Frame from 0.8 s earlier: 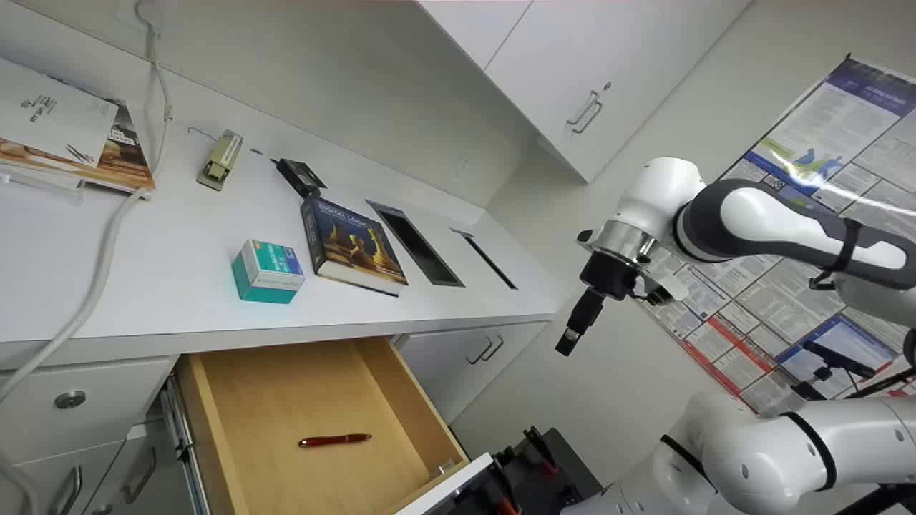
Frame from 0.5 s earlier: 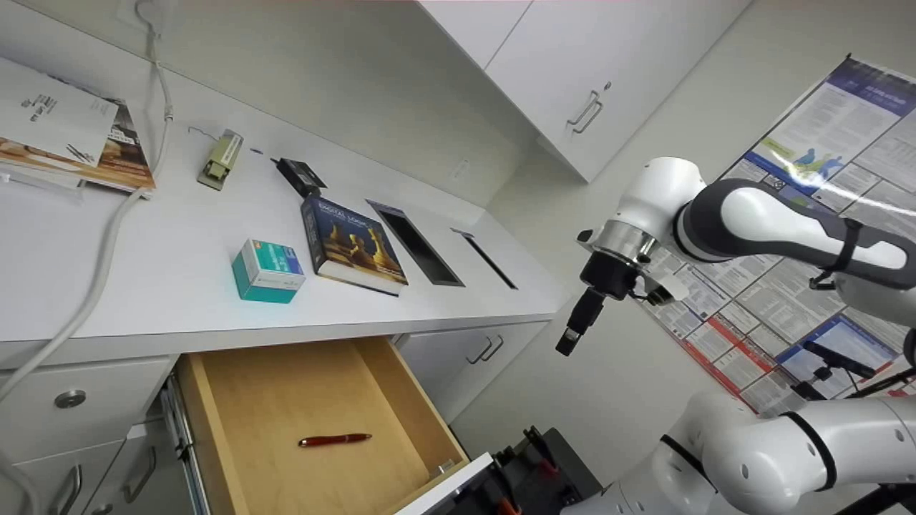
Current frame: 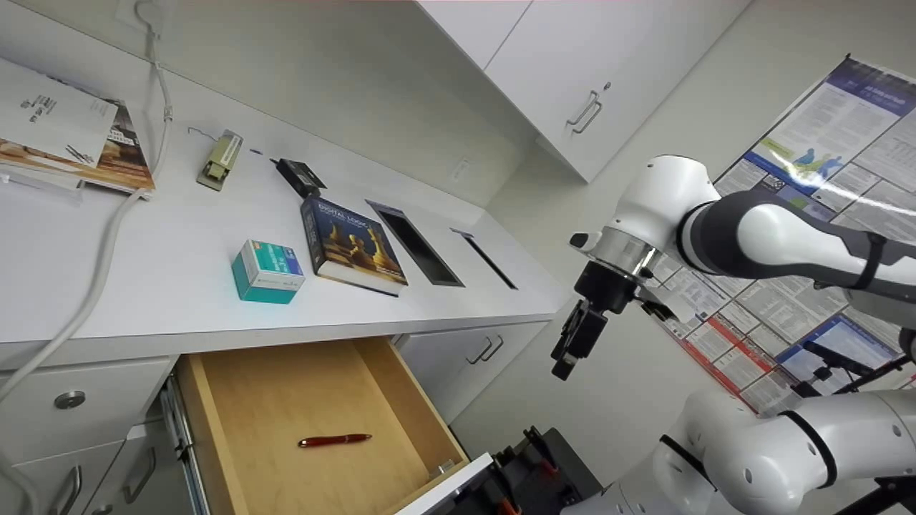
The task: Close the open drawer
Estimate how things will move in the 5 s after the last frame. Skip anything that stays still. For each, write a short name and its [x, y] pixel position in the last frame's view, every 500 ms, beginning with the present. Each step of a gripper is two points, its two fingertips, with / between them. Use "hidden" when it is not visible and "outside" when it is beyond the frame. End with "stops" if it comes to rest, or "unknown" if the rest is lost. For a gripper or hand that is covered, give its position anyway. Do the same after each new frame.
wooden drawer with white front: [323, 443] [323, 443] [323, 443] [323, 443] [323, 443] [323, 442] [322, 441] [321, 439] [315, 429] [309, 418] [304, 411]
red pen: [335, 439] [335, 439] [335, 439] [335, 439] [335, 439] [334, 438] [332, 436] [331, 434] [322, 413] [312, 391] [305, 376]
gripper: [555, 358]/[558, 373] [491, 394]/[503, 441] [483, 399]/[496, 448] [455, 416]/[477, 479] [388, 470]/outside [362, 512]/outside outside outside [339, 485]/[345, 502] [327, 454]/[332, 470] [363, 396]/[366, 409]

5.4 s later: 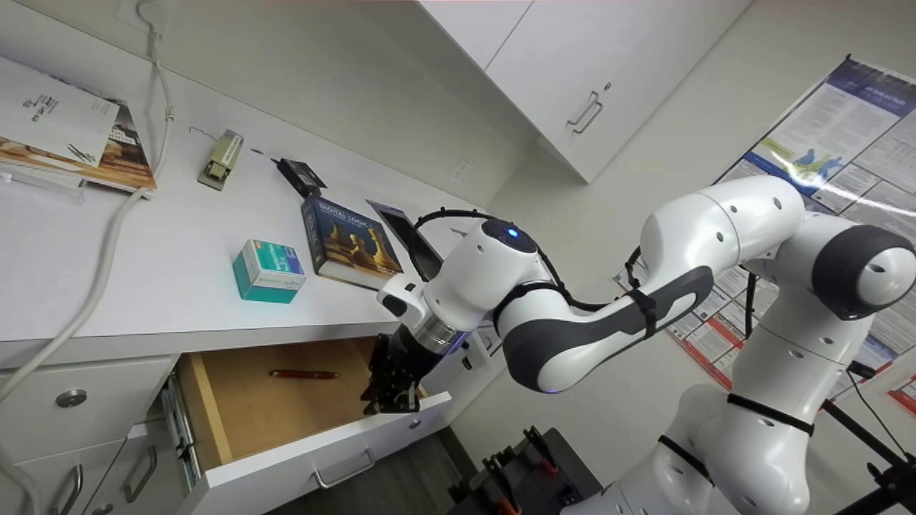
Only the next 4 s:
wooden drawer with white front: [303, 409] [303, 409] [303, 409] [303, 409] [303, 409] [301, 405] [297, 396] [293, 386] [289, 378]
gripper: [365, 398]/[368, 411] [361, 391]/[365, 406] [355, 393]/[372, 444] [373, 445]/[400, 494] [380, 468]/[387, 480] [371, 445]/[372, 446] [358, 418]/[359, 419] [350, 392]/[350, 393] [342, 389]/[342, 390]

